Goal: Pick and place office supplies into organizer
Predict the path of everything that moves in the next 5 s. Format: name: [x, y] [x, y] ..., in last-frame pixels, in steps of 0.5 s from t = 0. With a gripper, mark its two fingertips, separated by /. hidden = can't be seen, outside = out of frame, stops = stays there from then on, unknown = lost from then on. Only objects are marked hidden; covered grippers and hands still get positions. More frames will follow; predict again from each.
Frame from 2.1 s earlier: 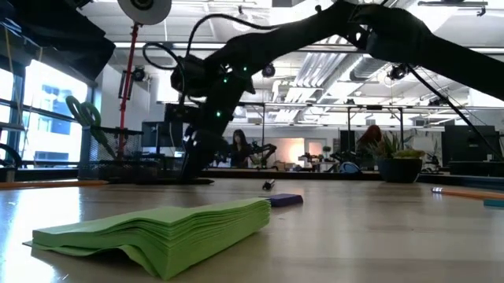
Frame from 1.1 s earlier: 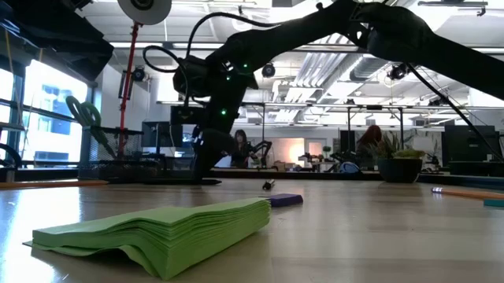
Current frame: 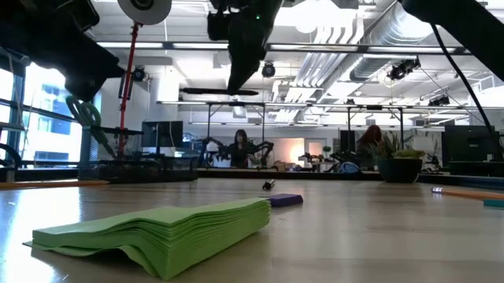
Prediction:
black pen: [219, 92] [211, 78] [220, 71] [248, 26] [224, 28] [223, 32] [222, 33] [223, 39] [218, 45] [188, 52] [138, 69]
robot's left gripper: [123, 72]/[119, 65] [113, 76]/[108, 68] [119, 56]/[117, 49] [166, 25]/[167, 20] [205, 17]/[206, 13] [208, 17]/[211, 7] [211, 11]/outside [228, 28]/[232, 20] [229, 32]/[230, 30] [192, 48]/[193, 47] [139, 61]/[140, 60]
robot's right gripper: [230, 92]/[230, 93] [220, 79]/[221, 80] [233, 72]/[234, 73] [248, 34]/[248, 35] [223, 35]/[224, 36] [222, 41]/[222, 42] [222, 42]/[222, 43] [223, 52]/[223, 53] [223, 59]/[224, 61] [227, 79]/[228, 82] [227, 79]/[228, 83]

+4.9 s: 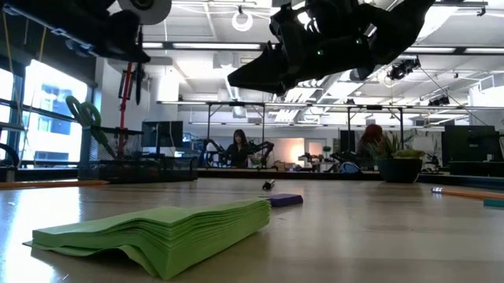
black pen: [139, 63] [132, 93] [127, 114] [122, 131] [117, 145] stops
black pen: [269, 186] [269, 186] [269, 186] [269, 186] [269, 186] [269, 186] [269, 186] [256, 175] [236, 159] [216, 142] [196, 115]
robot's left gripper: [145, 59]/[146, 59] [131, 82]/[132, 82] [134, 94]/[137, 94] [134, 95]/[142, 93] [153, 60]/[156, 53] [152, 67]/[153, 64] [157, 56]/[157, 53] [155, 57]/[155, 54] [155, 59]/[154, 56] [155, 59]/[154, 56] [146, 47]/[145, 44]
robot's right gripper: [227, 79]/[228, 83] [227, 79]/[228, 82] [227, 79]/[228, 83] [227, 80]/[229, 84] [230, 88]/[231, 91] [254, 133]/[252, 131] [272, 148]/[262, 144] [277, 183]/[268, 182] [272, 188]/[268, 188] [219, 150]/[218, 150] [177, 102]/[177, 102]

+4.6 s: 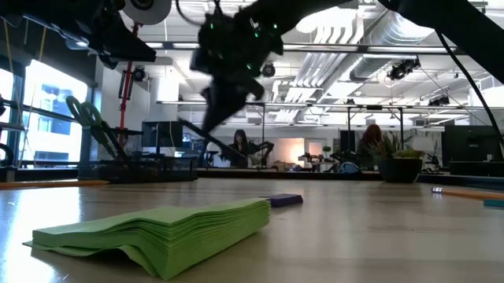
black pen: [212, 138] [192, 109] [171, 79] [156, 57] [158, 62] [160, 67] [148, 72] [126, 92] [118, 105] [114, 139] [113, 147]
robot's left gripper: [154, 58]/[154, 55] [144, 48]/[142, 44] [147, 50]/[145, 41] [157, 42]/[155, 31] [159, 33]/[159, 30] [160, 42]/[160, 40] [151, 58]/[152, 57] [130, 70]/[131, 70] [126, 74]/[128, 74] [126, 75]/[130, 73] [142, 49]/[143, 44]
robot's right gripper: [201, 133]/[201, 133] [174, 96]/[174, 96] [153, 56]/[153, 56] [147, 39]/[147, 40] [149, 47]/[149, 47] [153, 55]/[153, 55] [168, 82]/[170, 85] [196, 108]/[198, 113] [186, 101]/[186, 106] [187, 102]/[187, 106] [252, 140]/[252, 142]

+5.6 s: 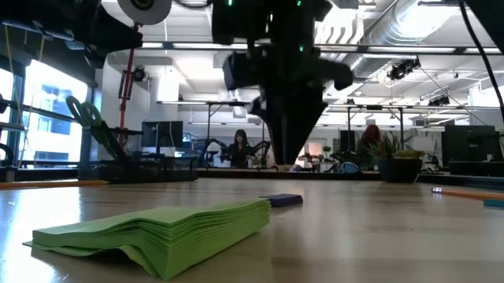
purple eraser: [281, 200] [281, 200] [281, 200] [282, 200] [263, 183] [182, 109] [151, 83] [170, 89] [197, 86] [200, 87] [192, 83]
robot's left gripper: [142, 44]/[142, 39] [144, 21]/[143, 16] [144, 24]/[143, 20] [143, 31]/[142, 26] [143, 30]/[142, 26] [144, 25]/[142, 21] [143, 24]/[141, 21] [143, 30]/[139, 30] [173, 62]/[169, 67] [186, 71]/[181, 81] [189, 69]/[183, 83]
robot's right gripper: [291, 165]/[283, 165] [279, 165]/[267, 165] [290, 178]/[264, 176] [296, 204]/[279, 201] [282, 199]/[273, 197] [171, 101]/[168, 99] [148, 83]/[148, 82] [173, 89]/[173, 90] [200, 83]/[199, 87] [200, 83]/[199, 87] [192, 78]/[191, 82]

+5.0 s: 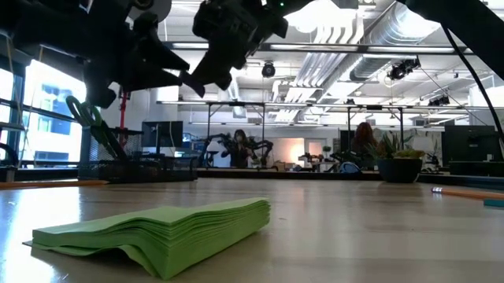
purple eraser: [192, 83] [192, 86] [188, 95] [165, 110] [139, 121] [127, 147] hidden hidden hidden hidden hidden
teal eraser: [496, 203] [496, 203] [496, 203] [496, 203] [496, 203] [496, 203] [496, 203] [496, 203] [496, 203] [496, 203] [478, 194]
robot's left gripper: [189, 69]/[183, 83] [191, 75]/[191, 76] [187, 88]/[186, 89] [168, 100]/[168, 101] [136, 108]/[136, 108] [128, 124]/[129, 126] [137, 118]/[140, 123] [156, 89]/[156, 90] [169, 71]/[166, 72] [187, 47]/[183, 47] [182, 54]/[178, 53]
robot's right gripper: [192, 78]/[191, 82] [192, 78]/[191, 82] [199, 88]/[198, 93] [231, 111]/[231, 117] [248, 110]/[246, 117] [242, 102]/[238, 111] [263, 131]/[259, 137] [302, 127]/[297, 130] [389, 148]/[380, 146] [502, 190]/[482, 190] outside/[477, 197]

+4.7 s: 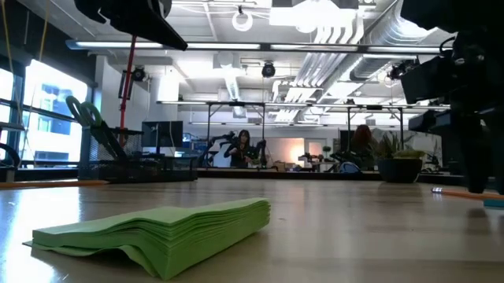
teal eraser: [496, 203] [466, 188] [435, 174] [395, 156] [312, 129] [230, 101] [190, 83] [184, 74] [182, 62] [180, 47] [178, 31]
robot's left gripper: [186, 47]/[183, 47] [178, 59]/[175, 58] [179, 58]/[175, 57] [181, 55]/[177, 55] [182, 55]/[179, 57] [166, 54]/[165, 57] [165, 68]/[162, 74] [171, 67]/[167, 72] [171, 56]/[172, 63] [152, 23]/[158, 30] [179, 27]/[184, 31]
robot's right gripper: outside/[483, 192] outside/[483, 208] outside/[487, 207] [375, 145]/[365, 142] [253, 87]/[251, 89] [201, 97]/[202, 99] [183, 75]/[184, 80] [179, 67]/[179, 73] [187, 37]/[185, 45] outside/[186, 5] outside/[187, 2]

